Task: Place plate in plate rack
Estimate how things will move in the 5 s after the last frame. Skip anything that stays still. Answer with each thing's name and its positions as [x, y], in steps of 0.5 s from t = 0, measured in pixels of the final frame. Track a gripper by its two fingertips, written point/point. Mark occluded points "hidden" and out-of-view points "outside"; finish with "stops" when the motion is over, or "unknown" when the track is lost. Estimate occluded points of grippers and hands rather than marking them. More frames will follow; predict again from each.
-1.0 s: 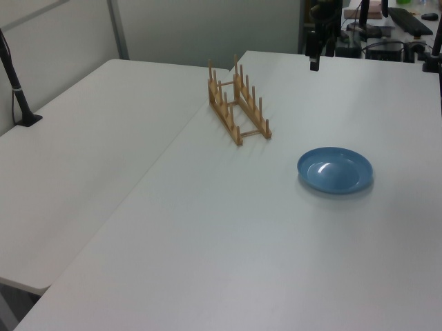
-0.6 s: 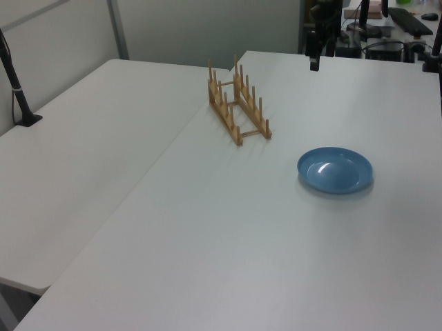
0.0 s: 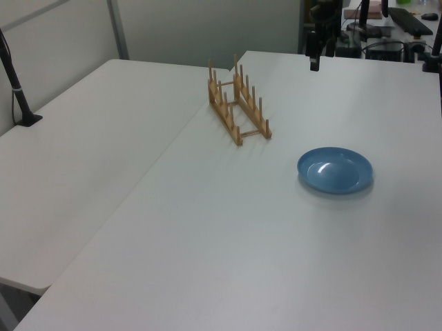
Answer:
blue plate: [335, 170] [335, 170] [335, 170] [335, 170] [335, 170] [328, 168] [306, 147] [277, 104] [251, 64] [242, 52] [240, 64]
gripper: [329, 57]/[315, 70] [329, 60]/[319, 75] [320, 90]/[314, 107] [326, 125]/[329, 139] [327, 148]/[329, 155] [325, 148]/[326, 150] [303, 122]/[303, 123] [282, 78]/[282, 79] [268, 35]/[267, 37] [264, 24]/[263, 25] [263, 42]/[262, 43]

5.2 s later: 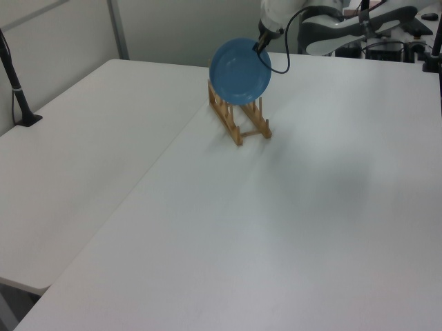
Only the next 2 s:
blue plate: [240, 71] [238, 82] [243, 92] stops
gripper: [261, 47]/[261, 48] [256, 57]/[256, 58] [254, 54]/[246, 71] [254, 49]/[239, 68] [280, 58]/[261, 72]

